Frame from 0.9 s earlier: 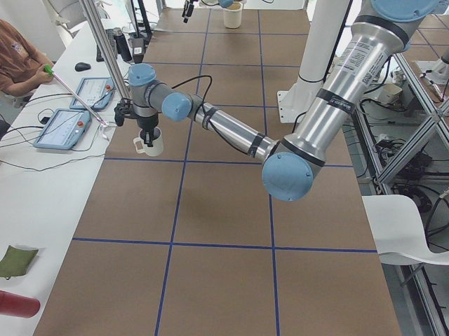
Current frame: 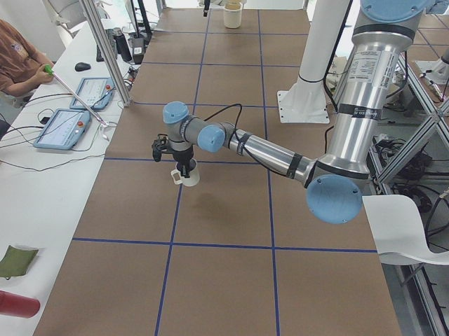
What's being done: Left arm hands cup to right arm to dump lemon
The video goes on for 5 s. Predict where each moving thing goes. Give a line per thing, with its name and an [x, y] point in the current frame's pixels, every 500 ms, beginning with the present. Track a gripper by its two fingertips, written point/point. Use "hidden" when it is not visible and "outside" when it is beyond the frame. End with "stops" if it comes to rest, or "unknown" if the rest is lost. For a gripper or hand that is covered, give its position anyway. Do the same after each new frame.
white mug with handle: [187, 174] [197, 178] [207, 182] [215, 186] [215, 186] [215, 186] [215, 186] [215, 186] [215, 186] hidden hidden
robot's left gripper: [186, 177]/[186, 176] [204, 178]/[204, 178] [211, 184]/[210, 183] [214, 190]/[213, 182] [211, 191]/[213, 174] [191, 195]/[197, 177] [172, 209]/[182, 189] [173, 223]/[180, 201] [178, 238]/[184, 215] [188, 242]/[192, 217] [187, 241]/[191, 216]
robot's right gripper: [205, 17]/[205, 13] [212, 18]/[212, 14] [213, 19]/[213, 15] [212, 17]/[213, 12] [214, 17]/[214, 12] [213, 15]/[213, 9] [219, 6]/[217, 0] [226, 6]/[224, 0] stops

